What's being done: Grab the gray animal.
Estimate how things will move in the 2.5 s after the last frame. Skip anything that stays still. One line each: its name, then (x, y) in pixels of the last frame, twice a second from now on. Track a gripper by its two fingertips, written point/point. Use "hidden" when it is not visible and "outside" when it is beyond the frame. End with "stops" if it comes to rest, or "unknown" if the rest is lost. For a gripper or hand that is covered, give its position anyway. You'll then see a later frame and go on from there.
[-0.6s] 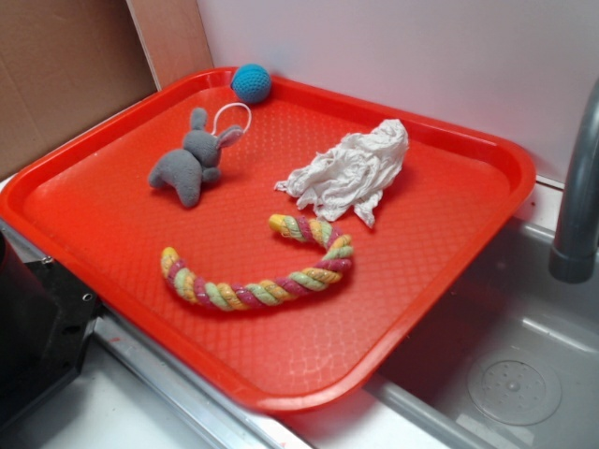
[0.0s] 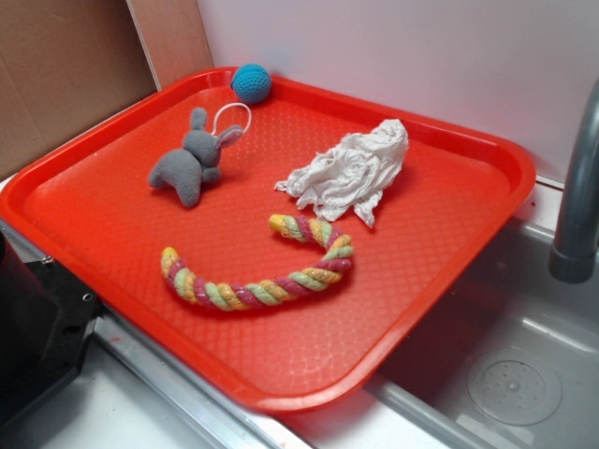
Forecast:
robot's right gripper: outside outside (52, 38)/(100, 48) (112, 99)/(157, 114) (154, 147)/(200, 166) (192, 168)/(224, 181)

